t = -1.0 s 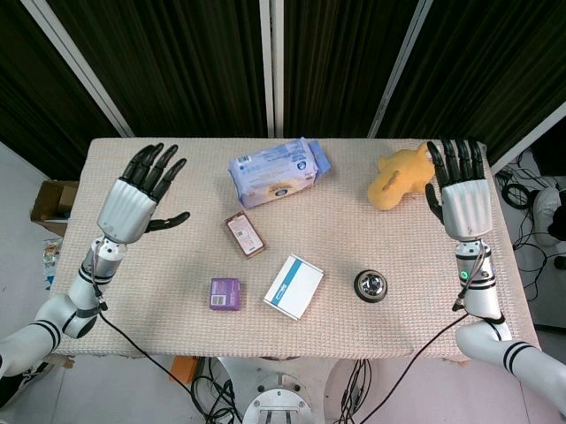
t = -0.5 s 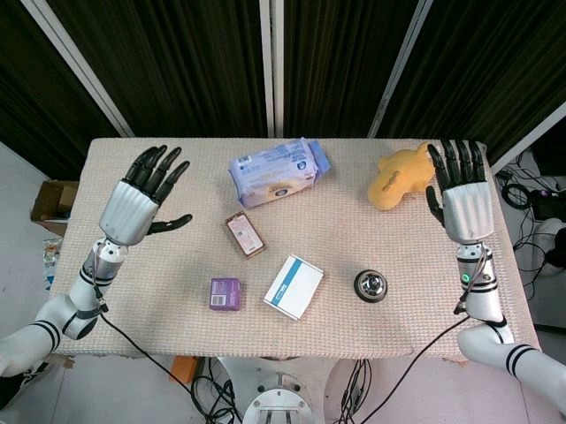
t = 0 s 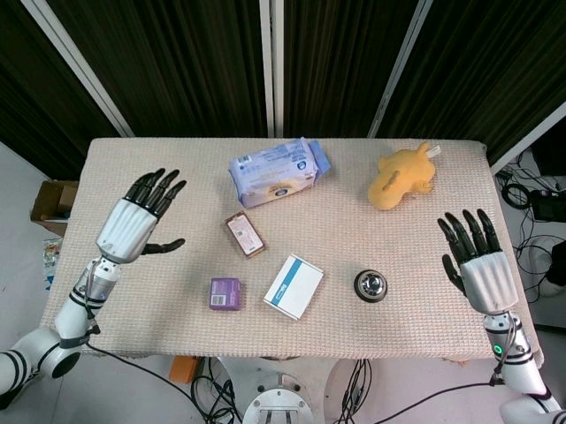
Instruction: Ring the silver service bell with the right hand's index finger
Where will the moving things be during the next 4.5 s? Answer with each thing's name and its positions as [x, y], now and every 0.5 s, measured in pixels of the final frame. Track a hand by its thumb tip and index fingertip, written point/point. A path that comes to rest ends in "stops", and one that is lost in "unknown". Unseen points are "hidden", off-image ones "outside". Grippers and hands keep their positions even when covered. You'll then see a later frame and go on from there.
left robot hand: [184, 241]/[185, 182] [164, 275]/[161, 215] [152, 289]/[148, 229] [151, 288]/[145, 228] [151, 288]/[146, 228] [152, 289]/[147, 228] [153, 289]/[148, 229] [154, 291]/[149, 230] [153, 291]/[149, 230] [134, 299]/[123, 237]
right robot hand: [446, 256]/[440, 221] [439, 305]/[420, 264] [416, 320]/[389, 282] [403, 316]/[376, 281] [399, 315]/[372, 280] [400, 315]/[372, 280] [403, 317]/[376, 280] [404, 314]/[376, 276] [406, 315]/[377, 276] [482, 301]/[488, 259]

